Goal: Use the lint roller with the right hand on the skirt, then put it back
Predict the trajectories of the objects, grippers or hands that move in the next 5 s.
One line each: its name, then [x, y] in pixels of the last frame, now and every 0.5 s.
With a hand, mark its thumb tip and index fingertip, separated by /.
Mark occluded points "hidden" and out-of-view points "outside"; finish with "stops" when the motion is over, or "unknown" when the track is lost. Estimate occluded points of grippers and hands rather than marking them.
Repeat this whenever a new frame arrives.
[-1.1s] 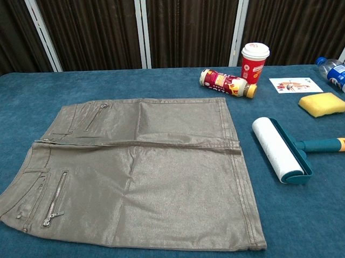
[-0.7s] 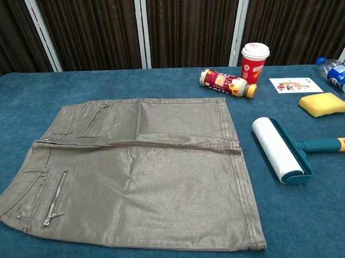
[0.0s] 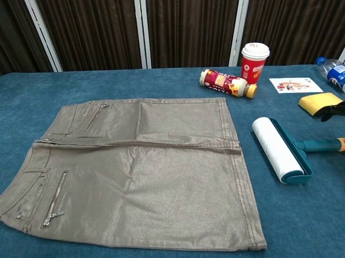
teal lint roller: [291, 149] [291, 149] [286, 140] [270, 124] [210, 132] [163, 178] [211, 149] [232, 138] [185, 180] [192, 174] [231, 145]
right robot hand: [343, 154]/[322, 120] [320, 154]/[297, 125] [311, 144]/[294, 128] [294, 126]/[281, 114] [237, 123]/[220, 113] [190, 157]/[170, 150] [233, 133]/[215, 127] [252, 123]/[236, 117] [206, 157]/[187, 151] [212, 153]/[194, 146] [249, 129]/[233, 123]

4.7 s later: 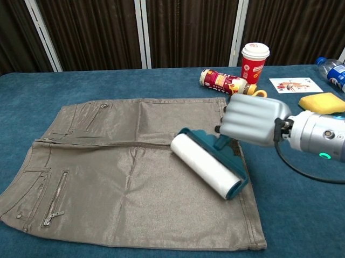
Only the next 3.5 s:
teal lint roller: [216, 155] [245, 136] [194, 174] [181, 182] [226, 148] [295, 129] [302, 135] [302, 135]
right robot hand: [235, 139]/[218, 131] [262, 120]/[246, 115] [210, 155]/[193, 148] [196, 162]/[178, 154] [241, 132]/[224, 125] [313, 116]/[296, 108] [342, 116]/[307, 91] outside

